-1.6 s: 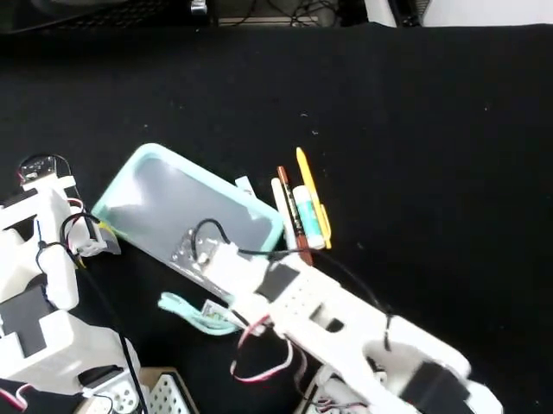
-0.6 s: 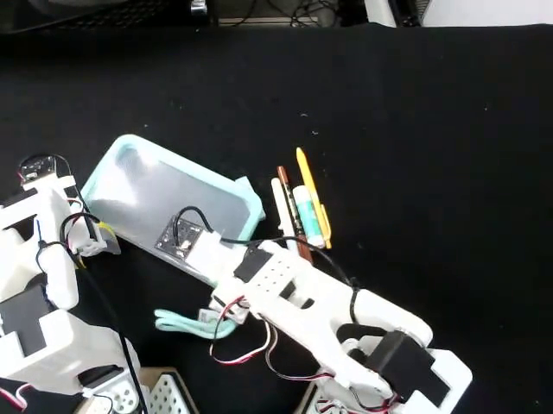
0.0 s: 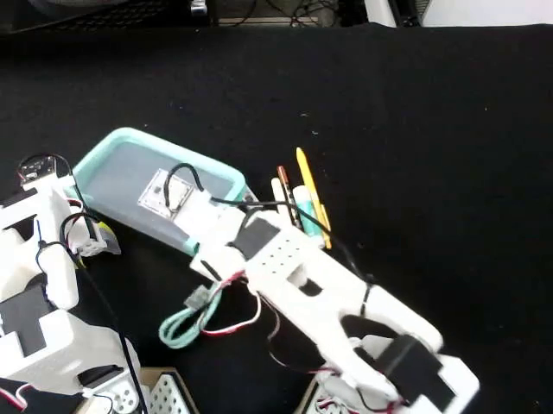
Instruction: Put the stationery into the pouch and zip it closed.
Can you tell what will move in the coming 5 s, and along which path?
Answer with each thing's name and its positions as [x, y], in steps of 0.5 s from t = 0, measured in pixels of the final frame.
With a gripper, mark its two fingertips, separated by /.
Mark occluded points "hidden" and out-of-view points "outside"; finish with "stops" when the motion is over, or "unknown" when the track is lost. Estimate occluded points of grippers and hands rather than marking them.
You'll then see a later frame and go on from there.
left gripper: [88, 265]/[118, 252] [88, 265]/[118, 252] [88, 265]/[118, 252] [88, 265]/[118, 252] [88, 265]/[118, 252] [88, 265]/[118, 252] [88, 265]/[118, 252] [88, 265]/[118, 252] [88, 265]/[118, 252] [88, 265]/[118, 252] [92, 254]/[122, 247]
right gripper: [201, 264]/[211, 255] [203, 265]/[217, 253] [204, 267]/[223, 251] [224, 265]/[243, 248] [218, 268]/[238, 250] [217, 269]/[233, 254] [234, 281]/[244, 272] [232, 279]/[239, 272] [231, 279]/[239, 272] [210, 255]/[218, 248] [191, 242]/[198, 234]

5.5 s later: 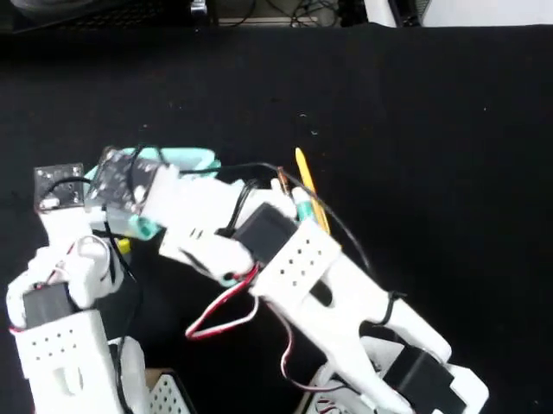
mint green mesh pouch: [143, 191] [139, 185] [139, 185] [138, 184] [136, 180] [137, 183] [134, 178] [127, 176] [121, 174] [139, 176] [164, 183]
left gripper: [97, 244]/[126, 241] [81, 233]/[120, 235] [100, 226]/[145, 230] [112, 220]/[161, 225] [99, 215]/[147, 216] [92, 214]/[147, 213] [102, 204]/[137, 204] [101, 201]/[116, 201] [87, 200]/[98, 201] [65, 192]/[76, 190] [63, 183]/[79, 176]
right gripper: [172, 228]/[179, 220] [174, 218]/[180, 211] [174, 218]/[180, 211] [173, 219]/[179, 212] [169, 220]/[175, 213] [169, 220]/[175, 213] [169, 218]/[175, 211] [172, 207]/[178, 200] [186, 175]/[192, 168] [206, 147]/[213, 140] [211, 144]/[218, 137]

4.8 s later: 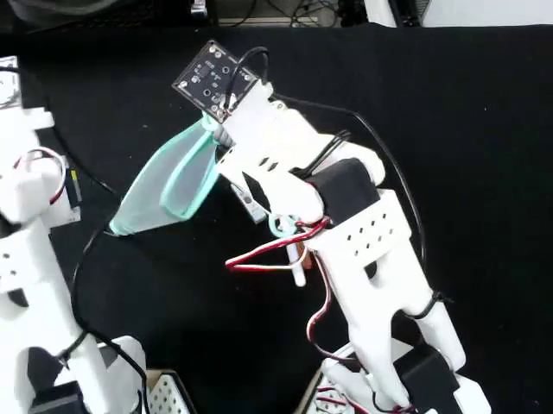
mint green mesh pouch: [168, 182] [158, 184] [155, 181] [151, 179] [140, 175] [124, 170] [124, 174] [127, 176] [127, 176] [128, 178] [129, 181]
left gripper: [62, 183]/[75, 177] [64, 182]/[84, 176] [83, 181]/[100, 175] [103, 179]/[117, 175] [96, 179]/[108, 176] [73, 181]/[83, 178] [73, 190]/[83, 188] [80, 193]/[90, 190] [77, 187]/[87, 184] [74, 184]/[83, 181] [70, 182]/[79, 178]
right gripper: [218, 141]/[225, 134] [201, 149]/[208, 142] [198, 151]/[205, 144] [196, 152]/[202, 145] [191, 151]/[198, 144] [186, 149]/[193, 142] [184, 149]/[191, 142] [188, 147]/[194, 141] [192, 148]/[200, 140] [195, 151]/[204, 142] [197, 154]/[208, 144]

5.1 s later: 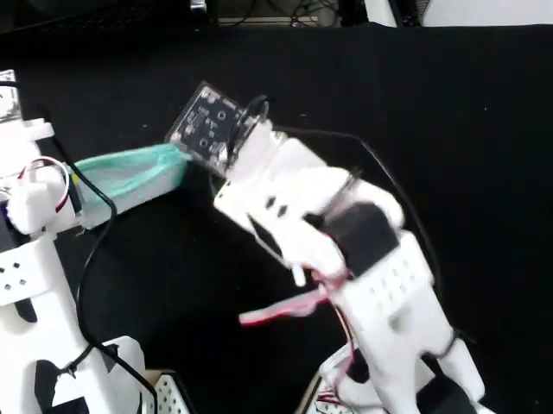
mint green mesh pouch: [130, 181] [130, 196] [129, 193] [130, 195] [126, 198] [124, 201] [124, 204] [124, 204] [124, 204] [124, 204] [135, 200]
yellow pen: hidden hidden [314, 198] [314, 198] [324, 184] [338, 184] [351, 225] [359, 255] [360, 236] [361, 216] [298, 192]
left gripper: [69, 181]/[78, 178] [69, 181]/[77, 178] [70, 182]/[78, 179] [70, 183]/[79, 180] [70, 184]/[78, 181] [71, 189]/[79, 186] [73, 195]/[82, 194] [73, 196]/[82, 195] [73, 196]/[82, 195] [73, 196]/[82, 195] [98, 192]/[107, 192]
right gripper: [198, 154]/[209, 144] [272, 152]/[302, 135] [297, 168]/[324, 156] [296, 179]/[315, 172] [311, 163]/[323, 159] [322, 156]/[333, 151] [332, 193]/[343, 189] [345, 232]/[356, 229] [346, 210]/[357, 206] [347, 187]/[358, 184] [277, 169]/[294, 158]

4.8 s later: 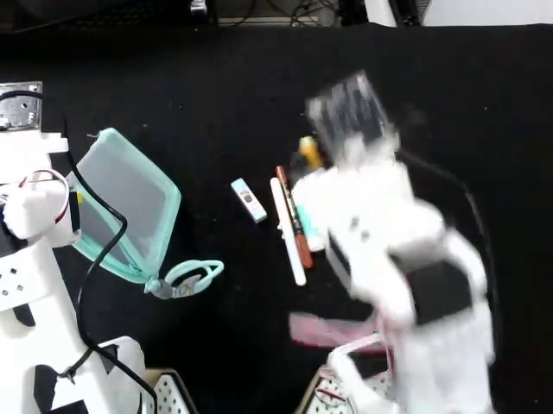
mint green mesh pouch: [124, 205] [150, 191] [156, 183] [145, 185] [132, 184] [116, 182] [142, 174] [170, 168] [149, 179] [144, 171] [159, 146]
yellow pen: [325, 185] [258, 201] [247, 210] [244, 212] [254, 207] [272, 198] [305, 185] [323, 190] stops
left gripper: [74, 198]/[83, 198] [134, 183]/[143, 183] [149, 158]/[158, 157] [125, 168]/[134, 169] [112, 165]/[120, 166] [104, 153]/[113, 154] [114, 135]/[123, 134] [135, 135]/[144, 135] [105, 165]/[114, 168] [80, 163]/[89, 165] [101, 158]/[110, 157]
right gripper: [301, 153]/[318, 146] [241, 194]/[257, 176] [243, 210]/[259, 190] [238, 208]/[254, 189] [245, 203]/[262, 185] [261, 196]/[277, 178] [292, 176]/[309, 163] [315, 177]/[335, 166] [317, 179]/[338, 169] [312, 179]/[331, 168] [310, 179]/[329, 169]

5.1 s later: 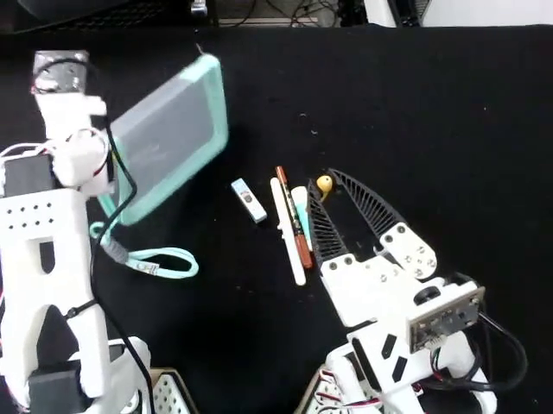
mint green mesh pouch: [162, 141] [179, 123] [168, 126] [153, 138] [151, 138] [151, 137] [152, 136] [152, 136] [152, 133] [155, 131] [162, 129]
yellow pen: [320, 191] [320, 191] [321, 191] [329, 225] hidden hidden hidden hidden hidden hidden hidden
left gripper: [108, 157]/[117, 156] [147, 129]/[156, 127] [127, 203]/[137, 200] [81, 207]/[93, 204] [74, 198]/[86, 198] [72, 193]/[84, 194] [73, 194]/[87, 196] [72, 194]/[86, 195] [75, 186]/[88, 186] [79, 181]/[92, 179] [84, 177]/[97, 175]
right gripper: [310, 179]/[329, 169] [310, 179]/[329, 169] [311, 179]/[330, 169] [308, 195]/[324, 187] [332, 210]/[347, 204] [347, 219]/[361, 214] stops

